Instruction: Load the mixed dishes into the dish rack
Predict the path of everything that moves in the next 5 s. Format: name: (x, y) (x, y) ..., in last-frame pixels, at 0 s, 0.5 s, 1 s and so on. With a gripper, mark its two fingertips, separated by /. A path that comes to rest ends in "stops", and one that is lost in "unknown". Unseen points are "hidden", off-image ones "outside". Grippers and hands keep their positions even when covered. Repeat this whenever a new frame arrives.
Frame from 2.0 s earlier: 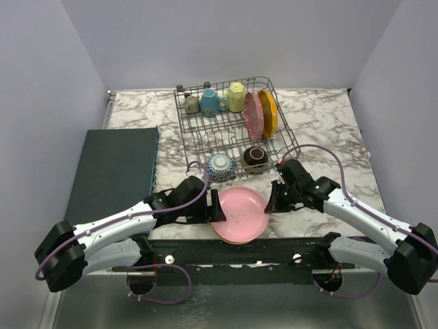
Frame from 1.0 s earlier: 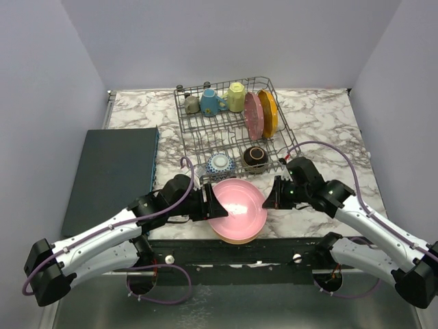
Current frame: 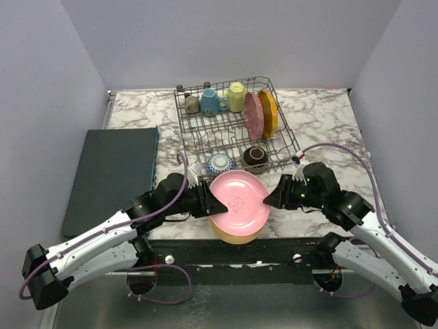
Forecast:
light pink plate: (239, 203) (240, 199) (241, 200) (242, 200) (242, 200) (243, 200) (247, 191) (249, 180) (247, 178) (244, 183) (244, 185)
robot's left gripper: (224, 209)/(227, 209) (226, 206)/(228, 205) (227, 207)/(229, 207) (227, 208)/(229, 207) (228, 207)/(230, 207) (225, 208)/(233, 206) (224, 207)/(234, 204) (219, 202)/(232, 202) (214, 200)/(230, 199) (221, 196)/(230, 195) (225, 195)/(226, 195)
robot's right gripper: (264, 201)/(270, 201) (260, 200)/(268, 201) (261, 197)/(266, 198) (260, 197)/(262, 198) (261, 197)/(262, 197) (262, 196)/(263, 196) (269, 187)/(270, 187) (272, 174)/(274, 175) (270, 171)/(272, 171) (263, 177)/(265, 177) (266, 179)/(267, 179)

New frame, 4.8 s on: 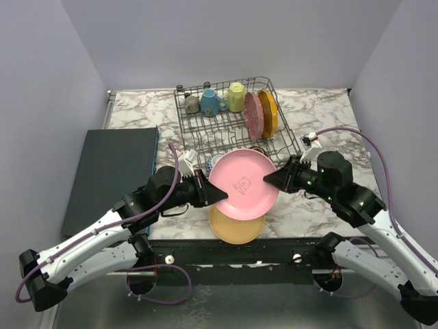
light pink plate: (244, 184) (244, 185) (247, 191) (248, 193) (248, 196) (248, 193) (246, 175) (245, 149) (241, 126) (237, 116) (236, 115)
robot's left gripper: (225, 194)/(226, 194) (225, 195)/(226, 195) (228, 198)/(229, 199) (229, 201)/(230, 201) (228, 201)/(233, 202) (225, 200)/(237, 202) (218, 194)/(233, 198) (201, 187)/(220, 191) (187, 183)/(209, 189) (184, 187)/(205, 194) (182, 188)/(204, 195)
robot's right gripper: (265, 178)/(267, 177) (265, 185)/(269, 184) (265, 192)/(269, 188) (263, 193)/(264, 192) (261, 193)/(263, 192) (261, 189)/(263, 187) (261, 172)/(263, 171) (260, 147)/(264, 147) (254, 122)/(258, 121) (248, 112)/(252, 112) (243, 110)/(247, 109)

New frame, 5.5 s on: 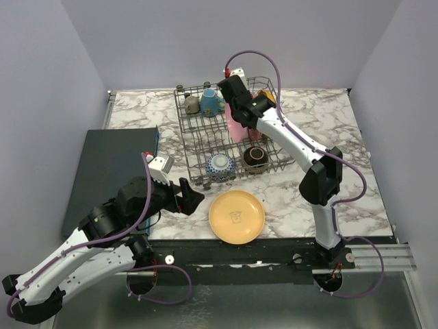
light pink plate: (235, 114) (234, 115) (233, 116) (233, 117) (232, 117) (230, 119) stops
robot's right gripper: (242, 111)/(246, 110) (242, 112)/(245, 111) (241, 113)/(244, 112) (240, 113)/(243, 111) (239, 113)/(242, 112) (235, 115)/(240, 113) (231, 119)/(242, 116) (228, 120)/(242, 116) (225, 116)/(241, 112) stops

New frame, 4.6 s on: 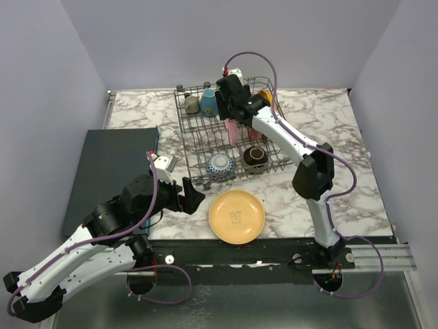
robot's left gripper: (182, 187)/(204, 195) (182, 187)/(204, 195) (182, 187)/(204, 195) (182, 187)/(204, 195) (182, 187)/(205, 194) (183, 188)/(206, 194) (185, 189)/(209, 192) (192, 198)/(216, 199) (194, 212)/(216, 210) (199, 219)/(216, 216) (204, 222)/(214, 221)
robot's right gripper: (225, 113)/(242, 110) (227, 113)/(244, 110) (226, 113)/(243, 110) (223, 112)/(241, 109) (226, 111)/(245, 108) (235, 123)/(256, 119) (245, 136)/(268, 132) (258, 166)/(278, 163) (258, 188)/(278, 187) (255, 197)/(273, 198) (254, 201)/(271, 203)

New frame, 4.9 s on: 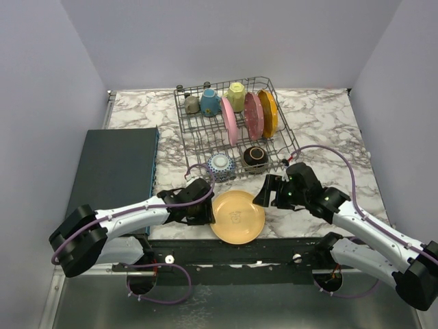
pale yellow plate: (237, 217) (237, 217) (238, 215) (240, 212) (240, 204) (239, 201) (239, 202) (239, 203) (240, 202) (238, 194) (235, 179)
robot's left gripper: (204, 222)/(214, 221) (211, 220)/(214, 220) (213, 218)/(214, 218) (215, 215)/(216, 214) (215, 207)/(216, 207) (214, 204)/(214, 204) (213, 206)/(214, 206) (213, 206)/(214, 206) (209, 207)/(220, 203) (209, 198)/(224, 194) (196, 193)/(214, 191)
robot's right gripper: (254, 201)/(271, 203) (254, 202)/(270, 205) (255, 201)/(272, 204) (259, 200)/(275, 203) (259, 199)/(273, 201) (257, 197)/(265, 198) (255, 198)/(258, 198) (257, 199)/(259, 199) (259, 197)/(261, 197) (258, 191)/(259, 191) (255, 173)/(257, 173)

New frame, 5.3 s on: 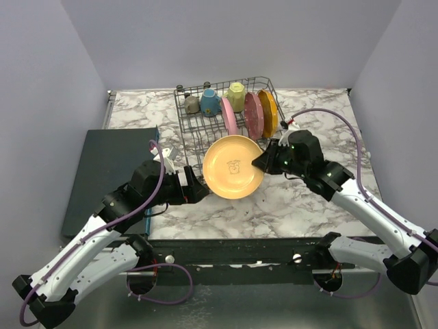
pale yellow plate: (233, 167) (230, 145) (223, 125) (212, 119) (210, 119) (209, 121) stops
robot's left gripper: (188, 192)/(208, 191) (182, 189)/(203, 190) (171, 184)/(192, 186) stops
robot's right gripper: (254, 162)/(256, 162) (251, 140)/(253, 140) (243, 120)/(245, 120) (229, 113)/(232, 113) (221, 113)/(224, 112) (222, 113)/(224, 113) (218, 111)/(220, 110) stops

